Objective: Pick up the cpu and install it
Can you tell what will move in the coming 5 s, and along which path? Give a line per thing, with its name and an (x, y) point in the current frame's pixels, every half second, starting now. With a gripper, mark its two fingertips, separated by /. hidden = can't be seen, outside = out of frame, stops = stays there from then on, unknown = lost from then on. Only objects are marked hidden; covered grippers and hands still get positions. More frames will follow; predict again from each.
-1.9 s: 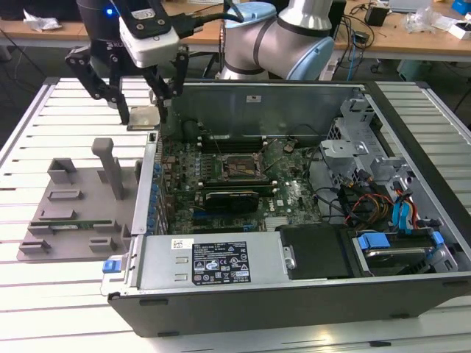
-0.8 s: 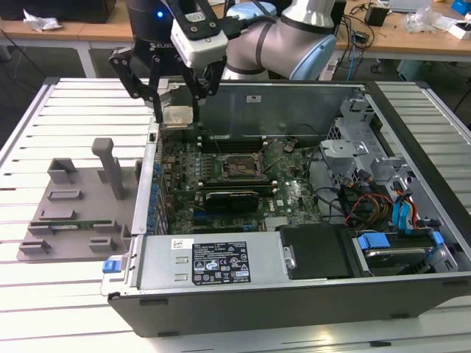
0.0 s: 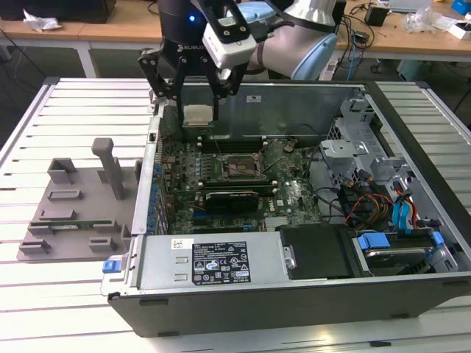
silver CPU chip: (198, 115) (205, 115) (214, 116) (221, 117) (227, 118) (235, 119) (242, 120) (248, 121) (252, 123) (253, 124) (253, 126)
gripper: (213, 120)/(184, 121) (222, 119)/(194, 120) (228, 120)/(201, 121) (234, 121)/(207, 122) (241, 122)/(214, 123) (247, 123)/(220, 124) (254, 124)/(227, 125) (260, 125)/(234, 125) (265, 126)/(239, 127) stops

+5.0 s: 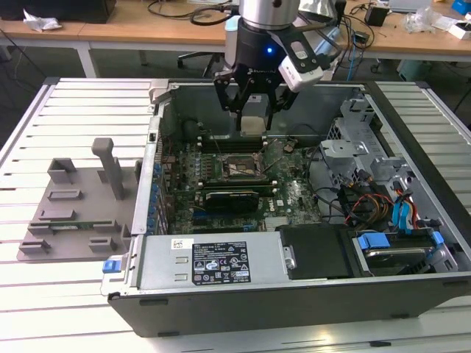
silver CPU chip: (253, 126) (253, 130) (253, 133) (254, 135) (255, 137) (256, 138) (258, 140) (258, 141) (256, 141) stops
gripper: (264, 129)/(239, 129) (264, 132)/(240, 133) (264, 135)/(240, 135) (264, 138)/(241, 139) (265, 140)/(242, 140) (266, 141)/(243, 141) (268, 142)/(245, 142) (269, 143)/(246, 143) (266, 144)/(243, 145) stops

